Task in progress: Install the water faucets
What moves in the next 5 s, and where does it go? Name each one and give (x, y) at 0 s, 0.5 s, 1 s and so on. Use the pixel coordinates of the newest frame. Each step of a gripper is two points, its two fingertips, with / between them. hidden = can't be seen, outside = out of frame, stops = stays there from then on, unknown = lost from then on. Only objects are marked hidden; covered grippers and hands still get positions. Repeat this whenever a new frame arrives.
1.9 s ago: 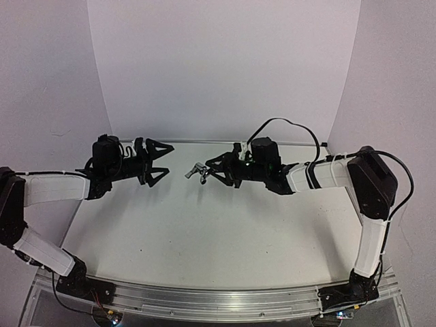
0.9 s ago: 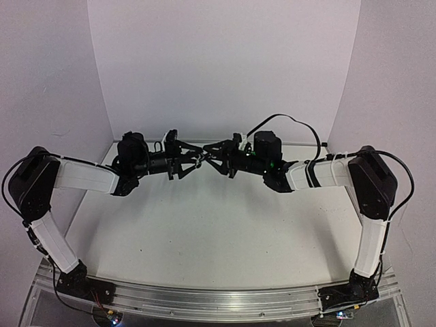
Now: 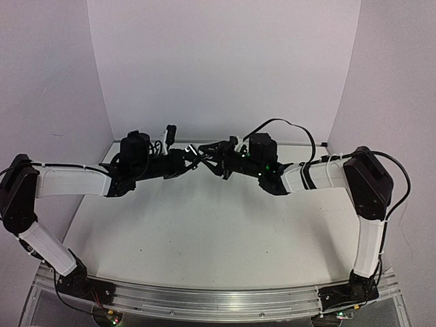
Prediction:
chrome faucet: (191, 155) (193, 165) (194, 169) (173, 155) (173, 162) (181, 174) (181, 171) (182, 169) (191, 169) (204, 167) (200, 177)
white pipe elbow fitting: hidden hidden hidden (190, 149) (197, 161) (207, 175) (208, 175) (209, 175) (217, 174) (229, 164) (222, 167)
robot's left gripper: (198, 161)/(200, 159) (191, 165)/(195, 170) (187, 169)/(190, 174) (170, 160)/(174, 163) (179, 179)/(179, 180) (182, 183)/(182, 184) (182, 179)/(182, 180) (181, 174)/(183, 178) (164, 162)/(178, 185) (165, 155)/(174, 149) (187, 174)/(189, 155)
robot's right gripper: (200, 148)/(201, 157) (195, 154)/(196, 164) (193, 161)/(195, 172) (206, 157)/(212, 182) (216, 172)/(229, 157) (208, 178)/(211, 172) (206, 174)/(207, 174) (206, 168)/(207, 175) (218, 162)/(219, 167) (227, 167)/(230, 161) (219, 171)/(221, 162)

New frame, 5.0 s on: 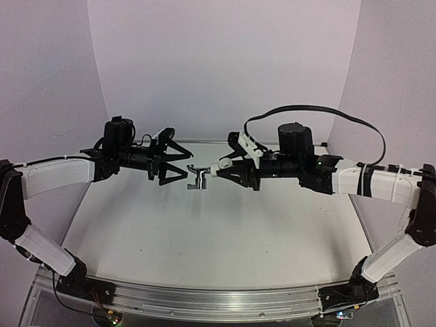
chrome faucet: (200, 177) (195, 179) (190, 173) (188, 160) (202, 160) (195, 165) (190, 163) (183, 153) (190, 146) (199, 154) (198, 160)
white pipe elbow fitting: (221, 167) (217, 167) (212, 163) (212, 160) (224, 159) (218, 162) (213, 163) (208, 159) (214, 154) (225, 152) (221, 151)
robot's left gripper: (187, 174)/(189, 155) (192, 177)/(192, 169) (187, 170)/(188, 169) (174, 152)/(183, 167) (156, 150)/(169, 152) (184, 166)/(186, 144) (194, 182)/(196, 161) (194, 159)/(194, 157) (181, 148)/(185, 160) (157, 156)/(164, 167) (186, 171)/(191, 151)
robot's right gripper: (219, 171)/(221, 162) (214, 172)/(216, 164) (209, 162)/(211, 159) (207, 152)/(207, 161) (223, 156)/(225, 154) (216, 166)/(217, 159) (212, 168)/(213, 160) (208, 154)/(210, 153) (207, 148)/(206, 156) (224, 150)/(225, 148) (219, 152)/(221, 145)

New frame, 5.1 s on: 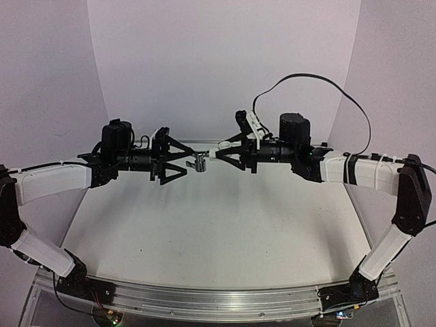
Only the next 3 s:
chrome faucet: (198, 161) (193, 169) (186, 168) (181, 169) (192, 165) (216, 190) (230, 194)
white pipe elbow fitting: (220, 151) (213, 160) (206, 162) (202, 163) (213, 163) (232, 190) (244, 201)
robot's left gripper: (186, 172)/(192, 152) (194, 177)/(199, 161) (191, 165)/(192, 162) (185, 134)/(185, 134) (175, 143)/(182, 138) (168, 154)/(179, 145) (168, 158)/(181, 149)
robot's right gripper: (217, 154)/(219, 146) (209, 167)/(211, 158) (203, 167)/(206, 161) (201, 158)/(202, 163) (214, 154)/(213, 161) (233, 184)/(233, 191) (245, 186)/(253, 205)

